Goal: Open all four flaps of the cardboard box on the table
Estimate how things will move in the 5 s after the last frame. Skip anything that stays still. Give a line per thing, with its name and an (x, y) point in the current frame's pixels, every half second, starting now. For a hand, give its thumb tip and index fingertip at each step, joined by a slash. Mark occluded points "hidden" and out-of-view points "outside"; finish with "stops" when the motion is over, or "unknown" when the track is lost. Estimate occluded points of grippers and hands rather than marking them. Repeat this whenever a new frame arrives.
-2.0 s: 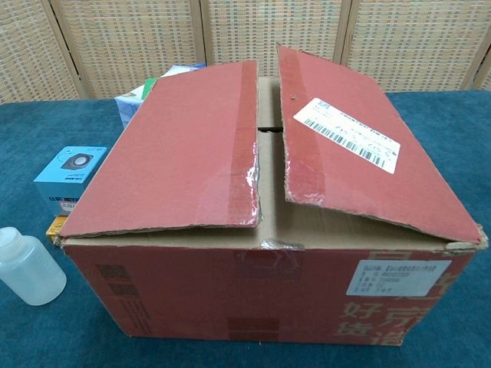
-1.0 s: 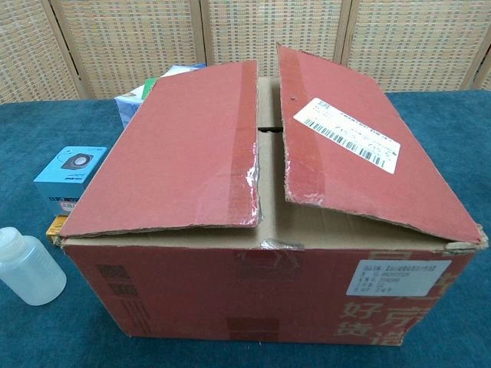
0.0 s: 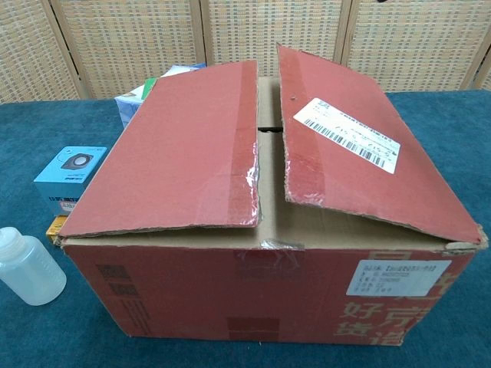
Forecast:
right robot hand: outside (346, 16)/(253, 57) (321, 40)/(237, 80) (309, 65)/(238, 106) (319, 67)/(257, 114) (345, 40)/(279, 93) (385, 0)/(311, 57) outside outside outside outside

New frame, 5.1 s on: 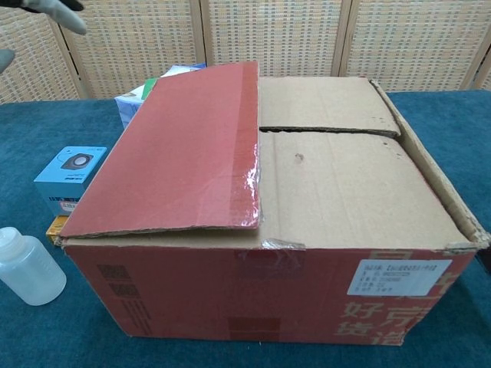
left robot hand: (11, 53)/(83, 31) (133, 32)/(206, 55) (213, 59)/(271, 99) (238, 89)/(283, 130) (225, 81)/(265, 125) (206, 50)/(249, 99) (169, 17)/(221, 60) (134, 0)/(194, 29) outside (0, 0)/(15, 14) (8, 52)/(49, 3)

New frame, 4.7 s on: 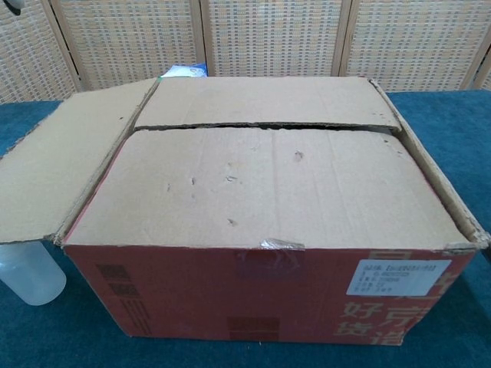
left robot hand: (0, 15)/(19, 8) (14, 77)/(69, 0) (73, 96)/(124, 9) (121, 115)/(170, 26) (151, 134)/(202, 47) (165, 138)/(211, 52) (168, 131)/(210, 41) (146, 66)/(184, 0) (157, 33)/(197, 0) (172, 5)/(213, 0) (180, 17)/(219, 0)

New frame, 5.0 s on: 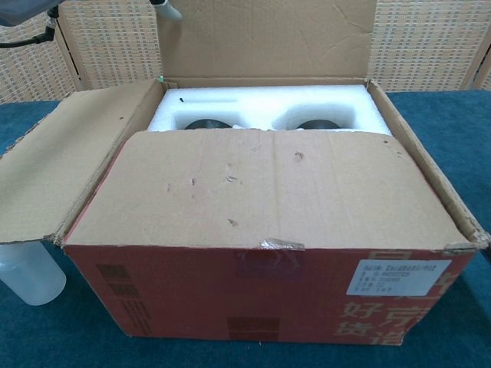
left robot hand: (180, 17)/(219, 0) (173, 9)/(211, 0) (162, 3)/(198, 13) (152, 19)/(186, 54) (157, 64)/(186, 100) (168, 96)/(192, 129) (171, 107)/(192, 135) (164, 92)/(185, 112) (155, 57)/(178, 71) (124, 19)/(162, 34) (54, 27)/(119, 57)

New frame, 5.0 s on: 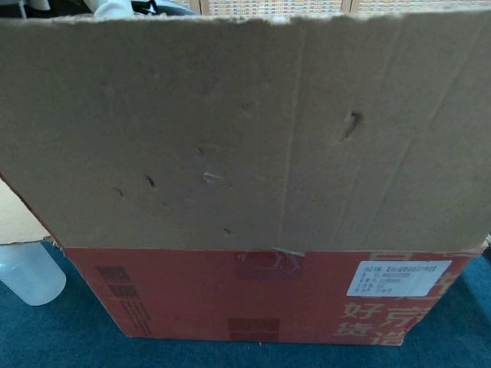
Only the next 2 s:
left robot hand: (54, 27)/(119, 57) (0, 161)/(29, 195) (15, 67)/(104, 103) outside outside

